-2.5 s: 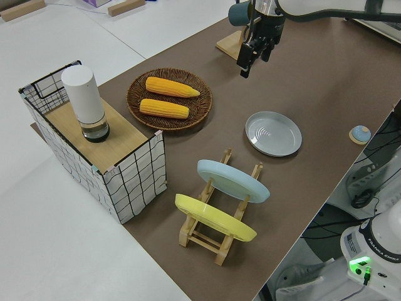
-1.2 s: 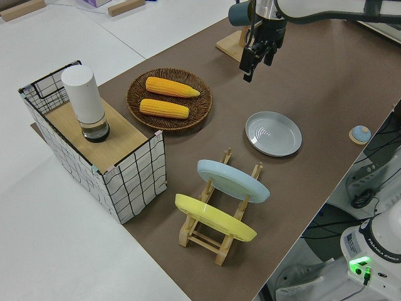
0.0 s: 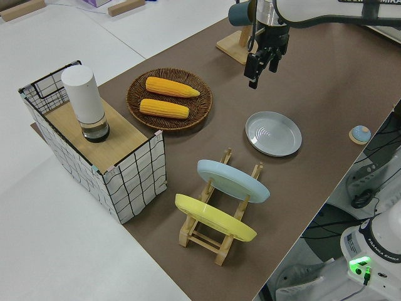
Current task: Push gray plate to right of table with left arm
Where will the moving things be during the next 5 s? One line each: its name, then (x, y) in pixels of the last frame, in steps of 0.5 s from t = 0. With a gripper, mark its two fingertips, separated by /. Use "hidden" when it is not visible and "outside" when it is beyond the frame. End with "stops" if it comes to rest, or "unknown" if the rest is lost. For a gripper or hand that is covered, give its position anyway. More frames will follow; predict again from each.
gray plate: (274, 134) (274, 134) (274, 134) (274, 134) (274, 134) (274, 134) (274, 134) (274, 133) (273, 131) (272, 129) (275, 124)
robot's left gripper: (271, 73)/(253, 88) (273, 90)/(256, 105) (266, 108)/(250, 124) (259, 127)/(243, 145) (261, 135)/(245, 152) (262, 138)/(247, 155) (264, 137)/(248, 153) (262, 141)/(250, 153) (256, 146)/(255, 148) (257, 146)/(256, 147) (262, 140)/(261, 141)

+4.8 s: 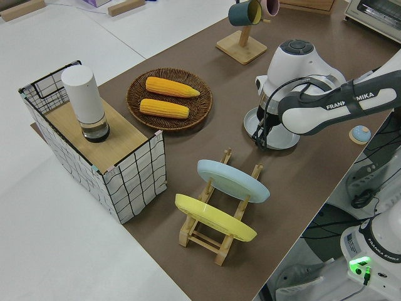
gray plate: (272, 128) (279, 119) (287, 108) (295, 98) (306, 87) (318, 77) (330, 66) (336, 62) (341, 58) stops
robot's left gripper: (258, 144)/(258, 145) (269, 134)/(268, 135) (281, 124)/(281, 125) (288, 115)/(288, 116) (300, 104)/(300, 105) (314, 91)/(314, 92) (326, 81)/(326, 82) (334, 75)/(334, 76) (338, 73)/(338, 74) (339, 72)/(339, 73) (339, 64)/(337, 77)

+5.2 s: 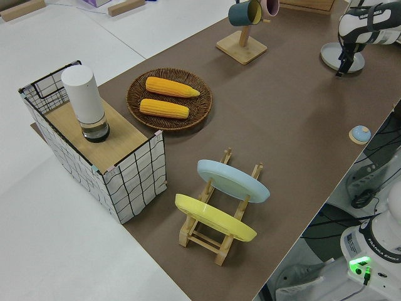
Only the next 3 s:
robot's left gripper: (339, 61)/(337, 76) (332, 57)/(330, 70) (317, 39)/(313, 51) (304, 27)/(296, 38) (283, 22)/(272, 35) (272, 25)/(257, 41) (279, 42)/(262, 58)

